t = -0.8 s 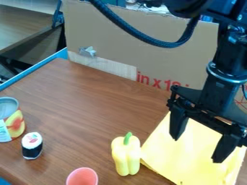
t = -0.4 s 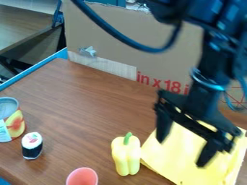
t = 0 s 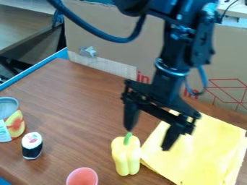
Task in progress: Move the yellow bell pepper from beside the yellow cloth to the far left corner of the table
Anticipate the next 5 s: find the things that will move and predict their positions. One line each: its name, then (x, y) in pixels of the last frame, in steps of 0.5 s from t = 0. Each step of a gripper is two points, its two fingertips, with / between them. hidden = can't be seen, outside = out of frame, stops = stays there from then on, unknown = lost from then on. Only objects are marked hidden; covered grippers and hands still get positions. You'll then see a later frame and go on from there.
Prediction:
yellow bell pepper: (126, 155) (126, 155) (126, 155) (126, 154) (125, 152) (102, 100) (63, 85) (48, 82) (46, 85) (47, 88) (48, 88)
black robot gripper: (129, 131)/(164, 151) (111, 129)/(143, 144) (110, 137)/(142, 152) (114, 141)/(136, 151) (122, 141)/(130, 143) (97, 89)/(104, 90) (57, 73)/(64, 73) (42, 72)/(49, 72) (40, 75)/(47, 75) (37, 75)/(50, 74) (29, 66)/(53, 64)

